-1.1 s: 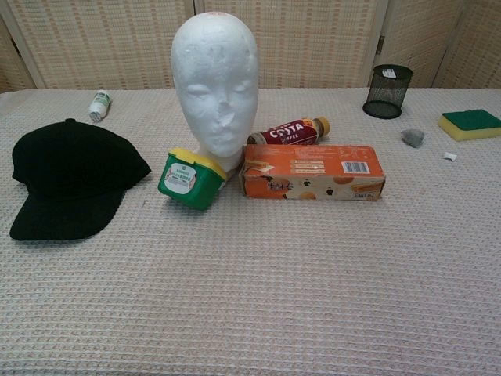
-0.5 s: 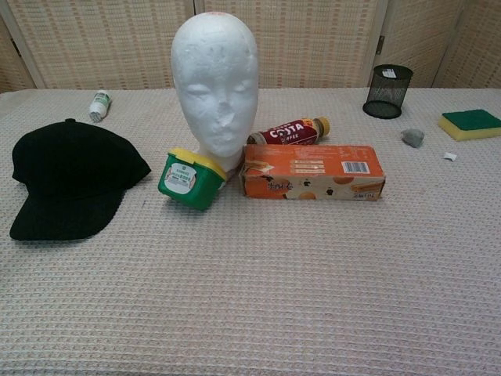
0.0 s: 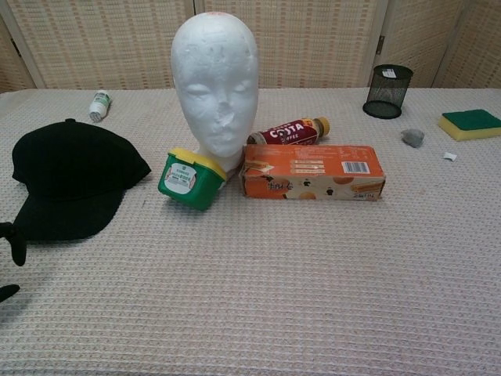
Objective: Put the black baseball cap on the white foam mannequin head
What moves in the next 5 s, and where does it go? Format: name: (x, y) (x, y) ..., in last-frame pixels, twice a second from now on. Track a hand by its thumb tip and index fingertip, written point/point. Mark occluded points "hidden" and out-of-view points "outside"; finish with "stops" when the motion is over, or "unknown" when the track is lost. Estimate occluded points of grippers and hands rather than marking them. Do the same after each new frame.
black baseball cap: (74, 177) (74, 177) (74, 177) (75, 176) (78, 173) (77, 160) (67, 139) (67, 43) (114, 4) (174, 0) (210, 14)
five-fingered robot hand: (17, 288)/(20, 262) (55, 255)/(76, 214) (49, 256)/(69, 221) (42, 241)/(62, 218) (39, 221)/(52, 204) (31, 190)/(37, 173) (16, 153)/(17, 133) (6, 49)/(16, 27) outside outside (174, 51)/(174, 27)

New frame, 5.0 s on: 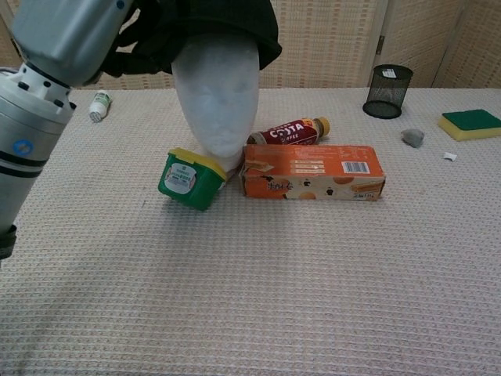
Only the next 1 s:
black baseball cap: (210, 14) (216, 52) (217, 63)
five-fingered robot hand: (174, 51)/(174, 27) (180, 100)/(189, 18) outside

